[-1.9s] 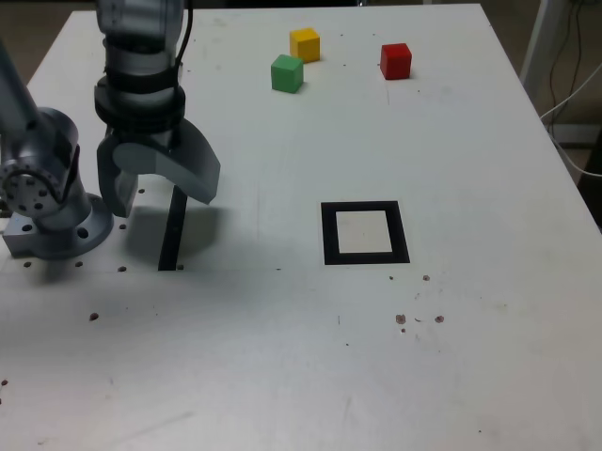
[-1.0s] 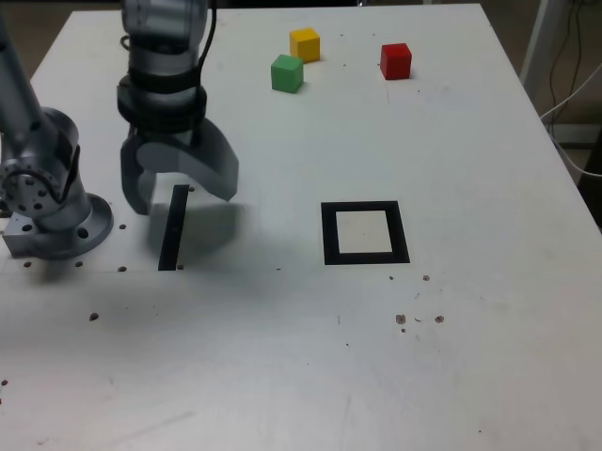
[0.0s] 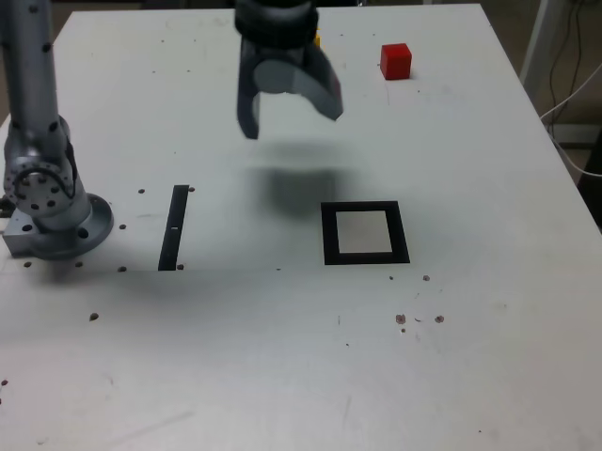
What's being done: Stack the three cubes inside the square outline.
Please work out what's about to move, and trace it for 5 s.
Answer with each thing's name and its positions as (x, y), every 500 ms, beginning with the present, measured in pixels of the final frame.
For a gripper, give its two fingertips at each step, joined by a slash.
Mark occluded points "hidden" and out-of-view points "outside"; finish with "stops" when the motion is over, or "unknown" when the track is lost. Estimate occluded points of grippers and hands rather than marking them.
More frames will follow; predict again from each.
red cube: (396, 61) (396, 61) (396, 61) (396, 61) (396, 61) (396, 61) (395, 61) (391, 62) (388, 62) (379, 67) (368, 73)
gripper: (334, 135)/(258, 126) (365, 98)/(294, 92) (395, 73)/(330, 72) (418, 63)/(358, 67) (430, 60)/(372, 67) (426, 64)/(376, 70) (408, 68)/(379, 71) (403, 65)/(385, 67) (403, 67)/(385, 68) (398, 48)/(378, 48) (382, 57)/(360, 56)

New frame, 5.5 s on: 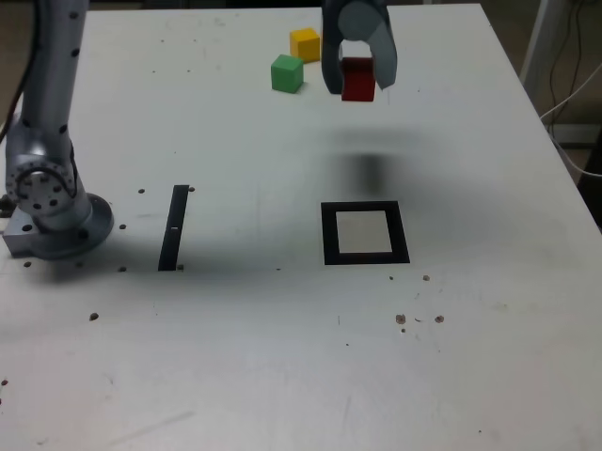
red cube: (357, 79) (360, 121) (363, 162) (364, 198) (362, 208) (363, 216) stops
gripper: (375, 87)/(351, 86) (365, 137)/(341, 137) (372, 172)/(346, 172) (381, 209)/(355, 209) (380, 222)/(354, 222) (398, 225)/(352, 225) (425, 227)/(342, 226) (403, 197)/(321, 196) (374, 148)/(295, 147) (370, 95)/(296, 96) (363, 58)/(297, 62)

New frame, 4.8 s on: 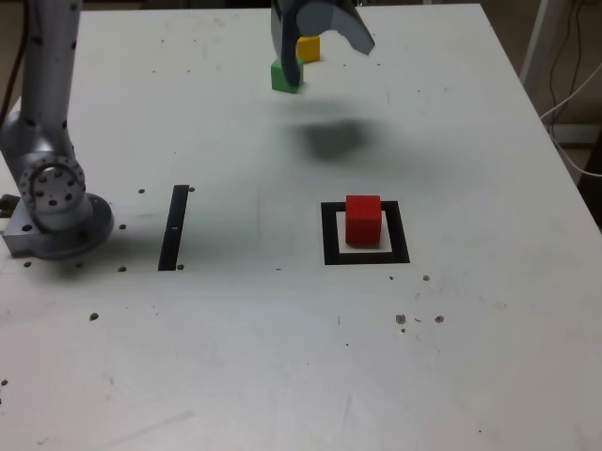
yellow cube: (305, 45) (305, 45) (305, 45) (305, 45) (305, 46) (306, 46) (306, 47) (306, 42) (315, 23) (323, 36) (327, 61)
gripper: (366, 73)/(297, 75) (359, 40)/(296, 44) (345, 24)/(288, 30) (335, 29)/(283, 36) (332, 45)/(289, 51) (309, 50)/(294, 52) (311, 52)/(296, 54) (315, 48)/(299, 50) (325, 30)/(307, 32) (333, 46)/(313, 46) (339, 74)/(317, 73)

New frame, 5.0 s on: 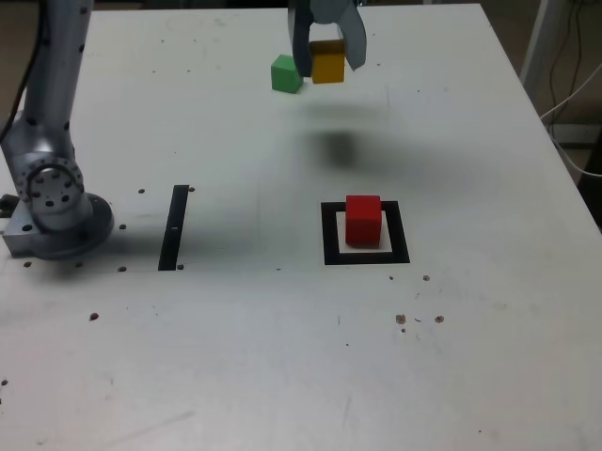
yellow cube: (327, 61) (334, 94) (347, 127) (359, 160) (363, 179) (365, 195) stops
gripper: (339, 74)/(317, 73) (344, 108)/(320, 106) (362, 141)/(336, 139) (375, 173)/(349, 171) (374, 197)/(349, 194) (427, 209)/(346, 200) (429, 207)/(344, 198) (384, 159)/(303, 151) (339, 118)/(266, 112) (322, 82)/(255, 79) (326, 62)/(263, 58)

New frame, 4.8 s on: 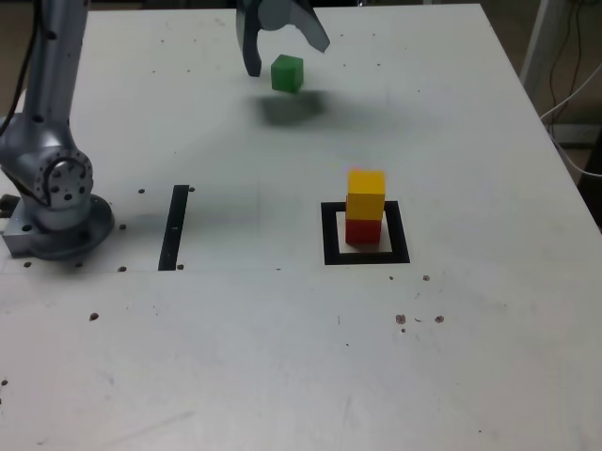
green cube: (287, 73) (287, 73) (287, 73) (287, 73) (286, 73) (281, 74) (285, 67) (301, 55) (307, 66) (310, 95) (330, 126)
gripper: (322, 71)/(258, 68) (323, 58)/(260, 51) (316, 71)/(257, 54) (313, 85)/(266, 70) (290, 77)/(272, 71) (290, 78)/(272, 71) (297, 71)/(278, 65) (317, 54)/(296, 48) (322, 64)/(298, 58) (324, 99)/(297, 93) (347, 129)/(319, 123)

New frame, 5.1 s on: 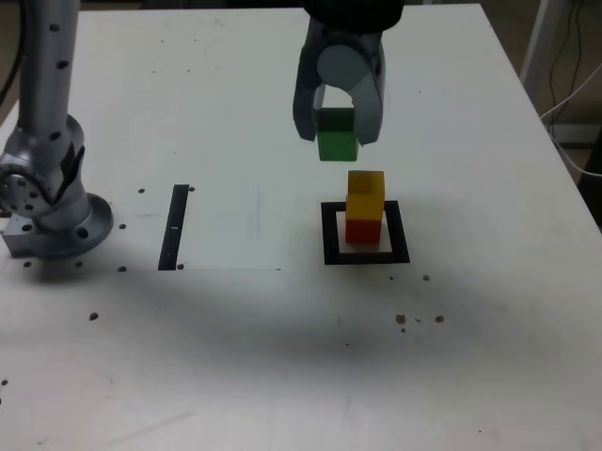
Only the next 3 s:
green cube: (338, 134) (348, 147) (357, 160) (363, 166) stops
gripper: (354, 137)/(326, 131) (374, 160)/(345, 153) (376, 166)/(347, 159) (434, 175)/(345, 153) (429, 167)/(339, 146) (387, 137)/(295, 119) (284, 156)/(197, 134)

